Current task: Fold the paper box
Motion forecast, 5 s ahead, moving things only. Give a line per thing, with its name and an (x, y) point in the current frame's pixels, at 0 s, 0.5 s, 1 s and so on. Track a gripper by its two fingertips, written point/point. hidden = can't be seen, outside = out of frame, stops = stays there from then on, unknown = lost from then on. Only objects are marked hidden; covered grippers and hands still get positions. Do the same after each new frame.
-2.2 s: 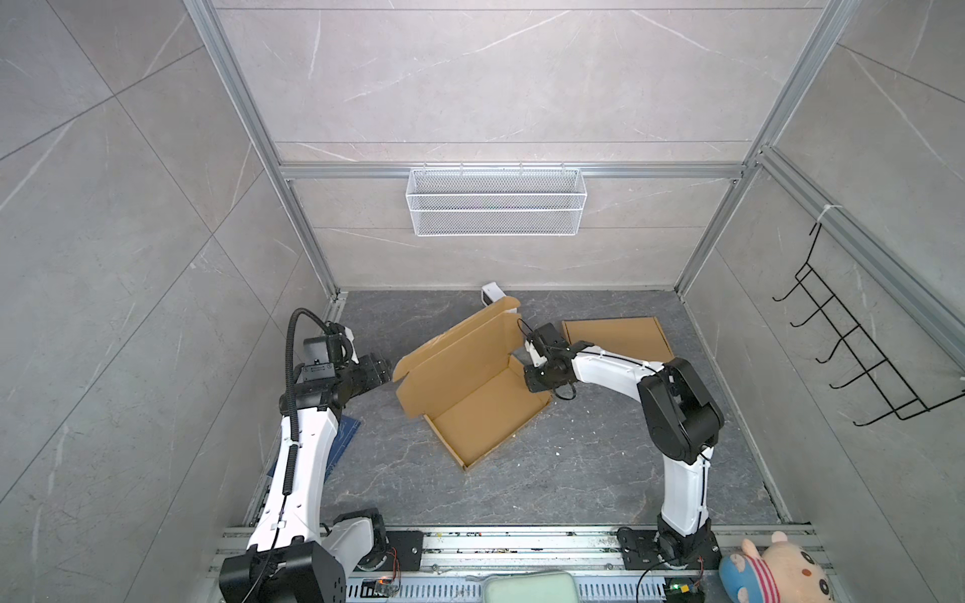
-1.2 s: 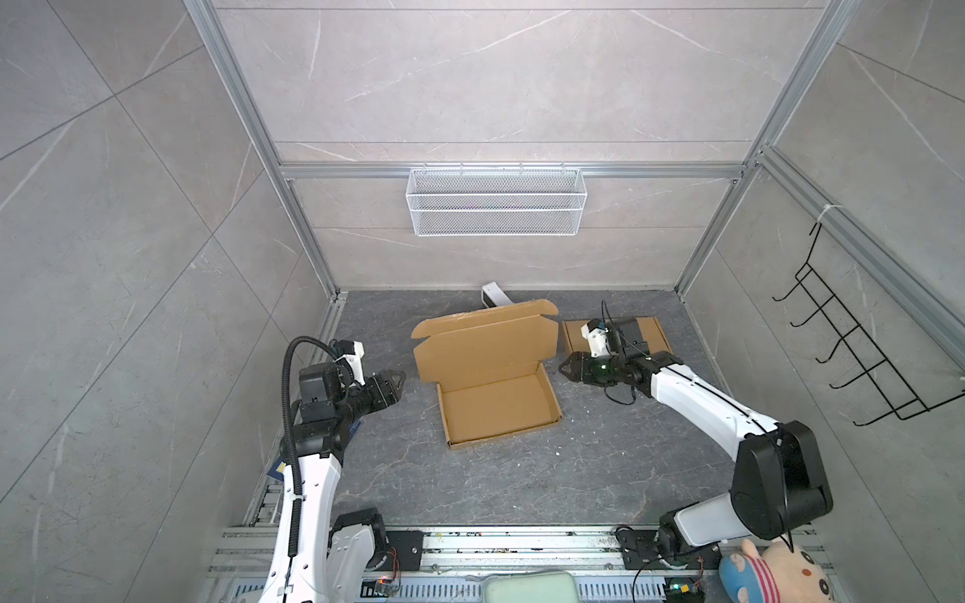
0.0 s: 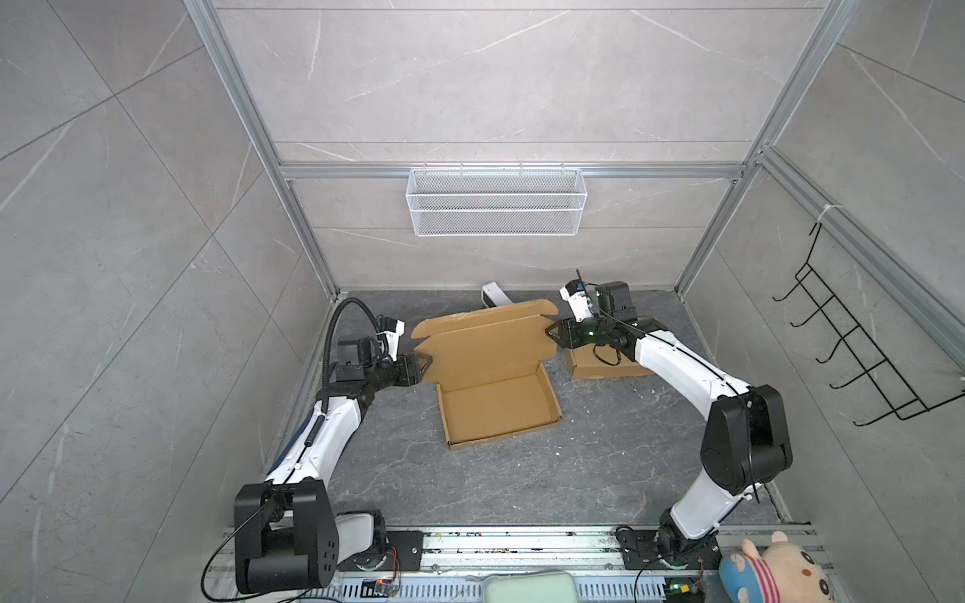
brown cardboard box with hinged lid: (492, 372) (488, 372) (487, 372) (487, 370) (487, 366) (487, 366) (487, 366) stops
robot's left gripper: (413, 359)/(430, 359) (419, 354)/(430, 355) (423, 356)/(427, 356) (426, 353)/(427, 353) (426, 352)/(427, 352) (427, 350)/(427, 351) (427, 348)/(428, 348) (428, 343)/(429, 343) (434, 326)/(435, 327) (435, 327)/(436, 327) (436, 334)/(437, 334)
robot's right gripper: (546, 332)/(562, 327) (542, 336)/(553, 333) (542, 339)/(553, 335) (536, 333)/(554, 325) (533, 329)/(545, 323) (534, 334)/(542, 330) (532, 322)/(537, 320) (536, 324)/(537, 324) (539, 313)/(541, 313) (537, 323)/(538, 323) (538, 326)/(539, 327)

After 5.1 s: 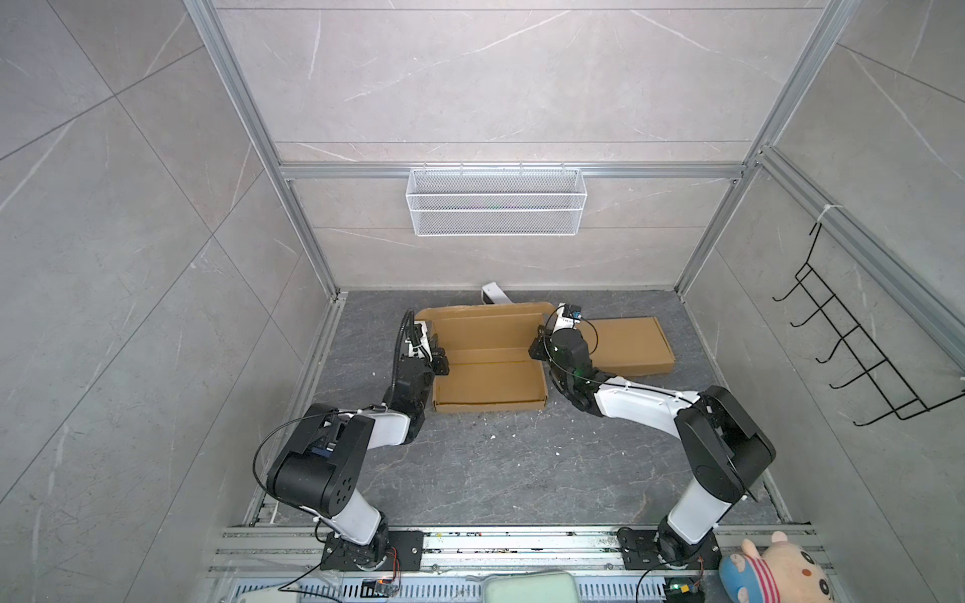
brown cardboard box with hinged lid: (487, 359) (492, 362) (493, 368) (499, 377) (499, 378) (499, 378) (499, 379) (497, 382) (493, 385) stops
robot's left gripper: (437, 336)/(438, 336) (441, 346)/(442, 346) (441, 351)/(442, 351) (446, 355)/(447, 356) (447, 357)/(448, 357) (447, 357)/(448, 357) (448, 356)/(448, 357) (448, 356)/(449, 356) (442, 359)/(447, 361) (432, 360)/(446, 364) (419, 363)/(434, 367)
robot's right gripper: (539, 328)/(541, 329) (544, 340)/(545, 340) (545, 346)/(547, 346) (549, 357)/(558, 358) (560, 368)/(577, 367) (544, 346)/(566, 329) (508, 342)/(519, 323) (505, 350)/(507, 345) (500, 357)/(501, 355) (497, 363)/(498, 361) (496, 367)/(497, 365)

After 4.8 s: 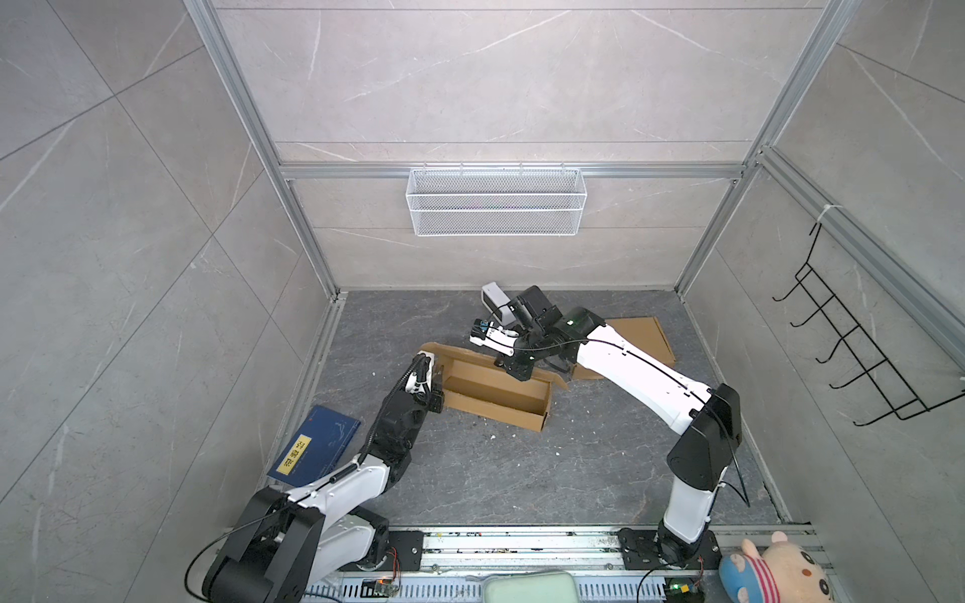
robot's left gripper: (427, 363)/(442, 367) (406, 362)/(423, 364) (379, 338)/(402, 337) (400, 343)/(418, 339) (423, 361)/(438, 355) (432, 380)/(447, 374) (435, 383)/(444, 380) (436, 393)/(442, 391) (433, 396)/(441, 393) (423, 389)/(440, 381) (433, 396)/(442, 392)
robot's right gripper: (497, 364)/(498, 362) (493, 369)/(494, 367) (490, 373)/(490, 371) (489, 402)/(490, 394) (485, 420)/(494, 397) (523, 368)/(542, 369) (533, 384)/(552, 393) (533, 391)/(544, 396) (532, 393)/(544, 399) (540, 388)/(561, 393) (540, 399)/(551, 402)

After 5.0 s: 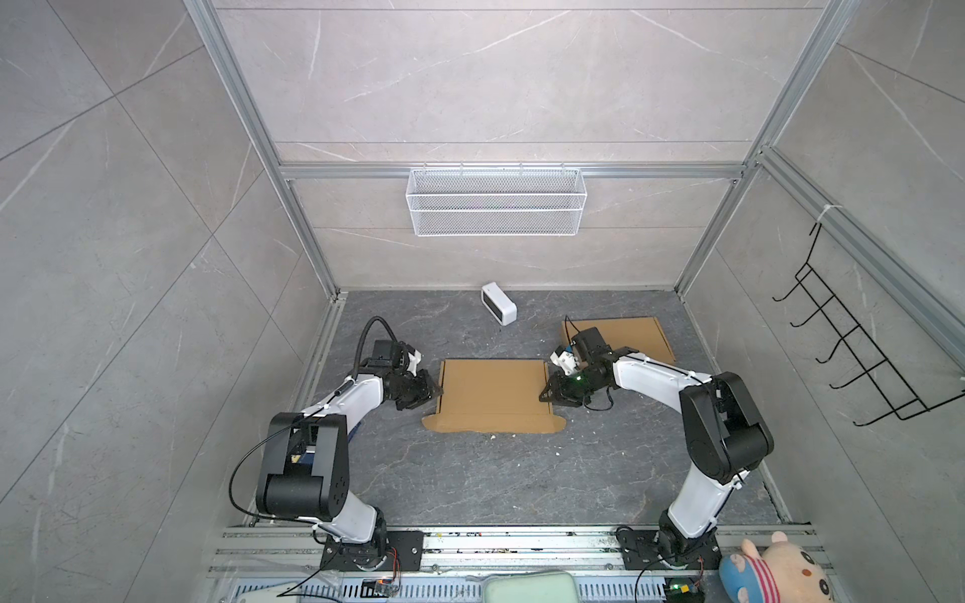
robot's left gripper: (433, 396)/(442, 392) (431, 397)/(441, 392) (430, 382)/(445, 374) (438, 382)/(444, 378) (437, 381)/(441, 378) (436, 381)/(440, 378) (430, 377)/(434, 375) stops
robot's right gripper: (540, 399)/(551, 402) (535, 397)/(550, 402) (536, 386)/(553, 395) (536, 392)/(555, 402) (533, 392)/(552, 404) (532, 393)/(550, 408) (521, 394)/(535, 408) (528, 396)/(547, 412) (525, 393)/(542, 410) (518, 394)/(533, 411) (514, 391)/(523, 406)

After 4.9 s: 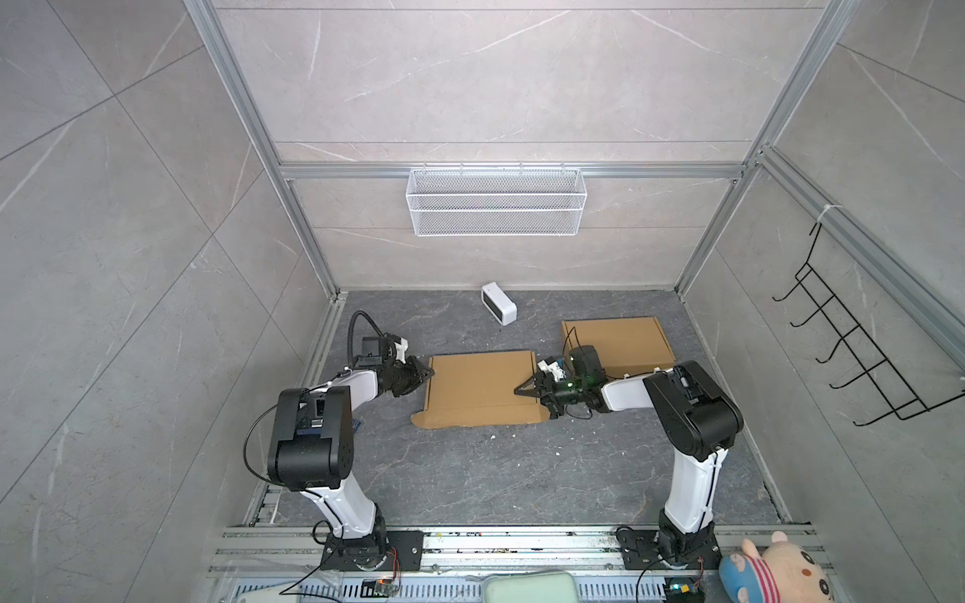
robot's left gripper: (428, 377)/(433, 373) (420, 364)/(432, 359) (458, 371)/(478, 395) (471, 382)/(481, 417) (474, 379)/(479, 413) (473, 378)/(476, 404) (473, 381)/(475, 398) (469, 382)/(471, 395) (465, 381)/(468, 394) (465, 383)/(467, 397) (471, 391)/(474, 404)
robot's right gripper: (515, 392)/(524, 408) (514, 384)/(519, 399) (515, 379)/(519, 395) (516, 376)/(520, 394) (516, 377)/(519, 396) (516, 377)/(520, 396) (515, 375)/(519, 398) (516, 367)/(520, 396) (522, 360)/(526, 390) (541, 352)/(543, 382) (570, 359)/(576, 377)

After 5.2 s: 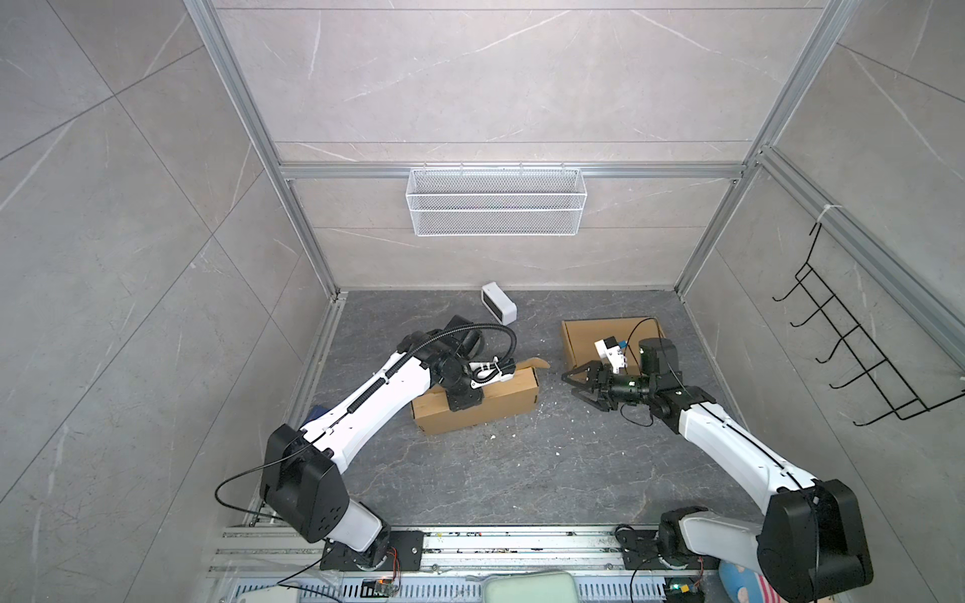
robot's right gripper: (562, 377)/(572, 391) (543, 382)/(554, 390) (535, 370)/(545, 377) (533, 373)/(541, 376) (544, 361)/(556, 364) (547, 360)/(563, 353) (540, 366)/(554, 357) (540, 362)/(550, 356) (539, 366)/(548, 360) stops

